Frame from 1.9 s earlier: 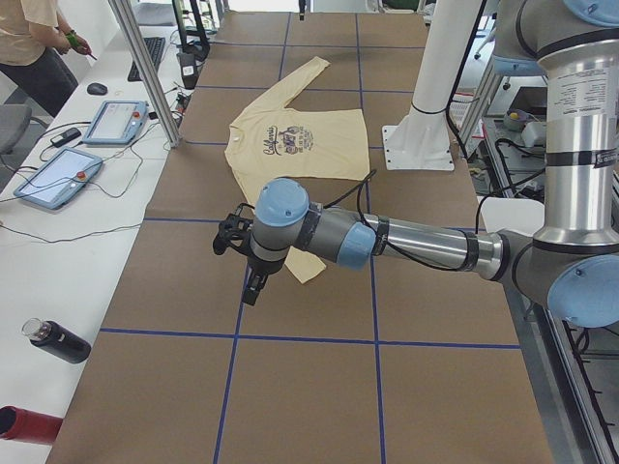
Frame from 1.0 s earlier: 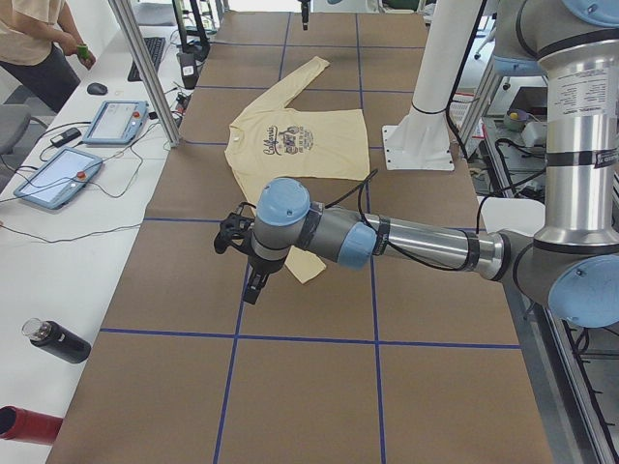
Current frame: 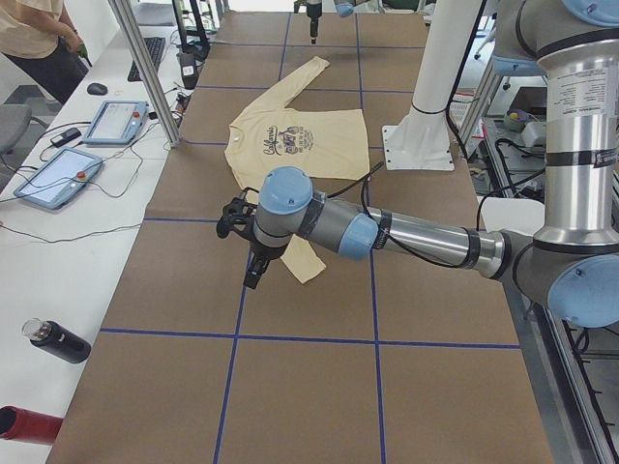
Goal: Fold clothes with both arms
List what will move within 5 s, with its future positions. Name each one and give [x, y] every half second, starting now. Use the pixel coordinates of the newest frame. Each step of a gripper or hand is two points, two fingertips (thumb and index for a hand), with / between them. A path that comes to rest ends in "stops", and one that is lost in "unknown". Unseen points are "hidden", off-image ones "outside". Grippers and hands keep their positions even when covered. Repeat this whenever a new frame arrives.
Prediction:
hand on the right: [86, 52]/[84, 58] [89, 32]/[87, 37] [91, 11]/[89, 15] outside outside outside outside outside outside outside outside
robot's right gripper: [315, 44]/[317, 38] [315, 56]/[317, 50] [312, 60]/[315, 53] [315, 60]/[318, 53] [316, 60]/[318, 56] [318, 59]/[319, 57] [317, 57]/[317, 57] [292, 63]/[292, 63] [268, 85]/[268, 85] [253, 108]/[253, 108] [260, 132]/[260, 132]

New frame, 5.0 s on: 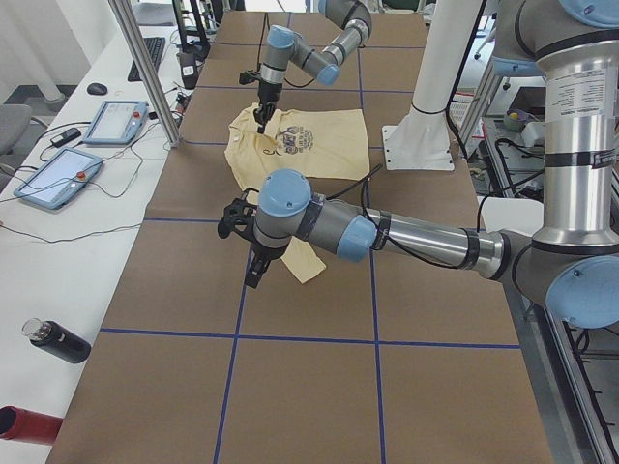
robot's left gripper: [254, 281]/[270, 250] [254, 279]/[270, 249] [254, 278]/[270, 248] [255, 277]/[271, 247] [261, 271]/[272, 242] [280, 273]/[288, 248] [291, 283]/[297, 264] [294, 286]/[298, 273] [297, 286]/[301, 272] [300, 286]/[304, 275] [301, 286]/[304, 278]
robot's right gripper: [260, 133]/[260, 133] [257, 144]/[258, 144] [260, 150]/[260, 150] [257, 155]/[263, 151] [250, 139]/[262, 134] [254, 115]/[266, 111] [259, 105]/[270, 102] stops

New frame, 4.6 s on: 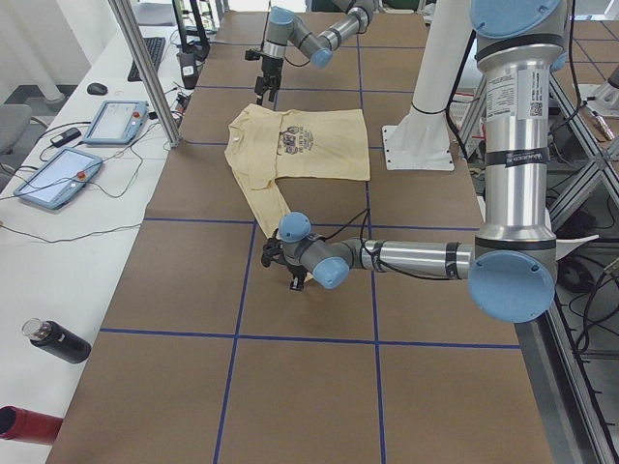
yellow long-sleeve shirt: [289, 157] [289, 157] [289, 156] [290, 155] [290, 148] [290, 144] stops
robot's left gripper: [300, 287]/[304, 276] [302, 282]/[303, 281] [308, 254]/[308, 254] [286, 178]/[286, 178] [269, 107]/[269, 107] [267, 80]/[267, 80] [280, 85]/[280, 85] [283, 87]/[283, 87] [285, 86]/[285, 86] [285, 90]/[284, 81] [286, 85]/[283, 68]
robot's right gripper: [260, 105]/[271, 102] [260, 105]/[271, 102] [261, 100]/[271, 97] [268, 87]/[277, 83] [279, 76]/[287, 71] [282, 66]/[288, 60] stops

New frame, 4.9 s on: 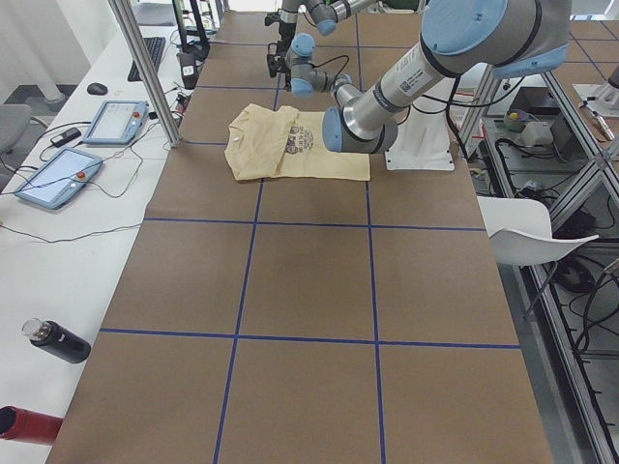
robot's left gripper: [286, 87]/[283, 70] [285, 103]/[285, 85] [281, 131]/[285, 114] [285, 142]/[290, 125] stops
robot's right gripper: [281, 63]/[288, 57] [295, 78]/[305, 74] [335, 100]/[345, 96] [355, 110]/[364, 105] [356, 111]/[365, 107] [356, 111]/[364, 107] [357, 111]/[365, 107] [357, 111]/[365, 107] [357, 111]/[365, 107] [358, 112]/[364, 108] [361, 111]/[361, 111]

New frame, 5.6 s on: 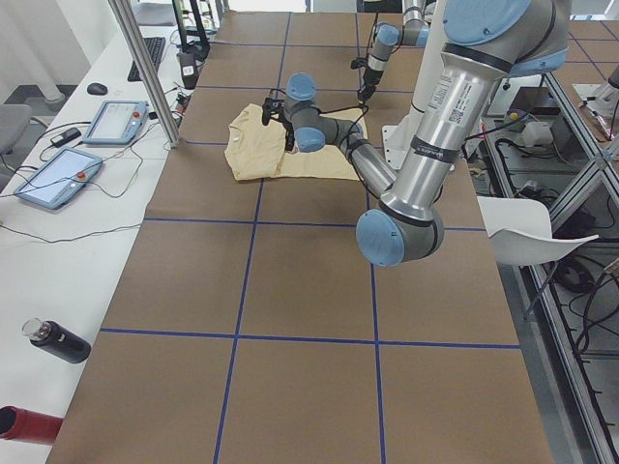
robot's left gripper: [298, 151]/[298, 133] [338, 170]/[334, 156] [364, 178]/[360, 168] [371, 181]/[367, 172] [371, 181]/[368, 174] [371, 181]/[369, 175] [370, 179]/[370, 178] [371, 169]/[371, 169] [380, 160]/[380, 159] [383, 151]/[383, 151] [338, 146]/[338, 146]
robot's right gripper: [361, 108]/[361, 108] [363, 107]/[363, 107] [364, 108]/[364, 107] [364, 108]/[364, 108] [364, 108]/[364, 107] [364, 107]/[364, 107] [364, 107]/[364, 107] [365, 108]/[365, 108] [376, 100]/[376, 100] [374, 93]/[374, 93] [340, 88]/[340, 88]

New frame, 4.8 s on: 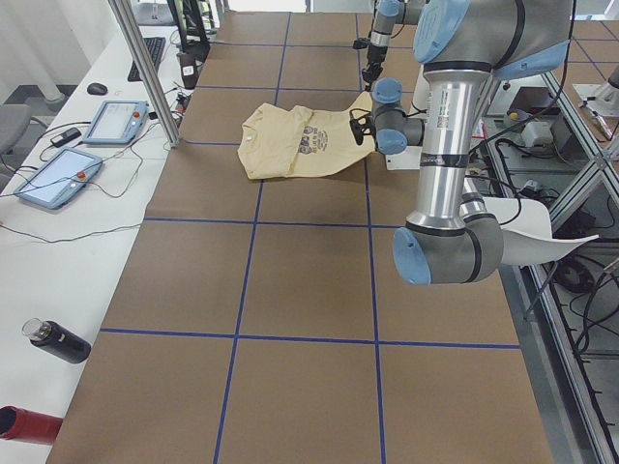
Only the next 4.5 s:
yellow long-sleeve shirt: [305, 140] [290, 139] [282, 140] [277, 140] stops
robot's left gripper: [367, 148]/[367, 148] [310, 150]/[310, 150] [276, 154]/[276, 154] [252, 159]/[252, 159] [241, 167]/[241, 167] [240, 172]/[240, 172] [241, 175]/[241, 173] [240, 174]/[240, 168] [238, 170]/[237, 163] [236, 169]/[235, 162]
robot's right gripper: [360, 90]/[360, 90] [316, 87]/[317, 87] [284, 82]/[284, 82] [264, 88]/[264, 88] [257, 97]/[257, 97] [256, 101]/[256, 101] [253, 104]/[257, 101] [249, 102]/[255, 98] [267, 96]/[275, 92] [294, 96]/[304, 93]

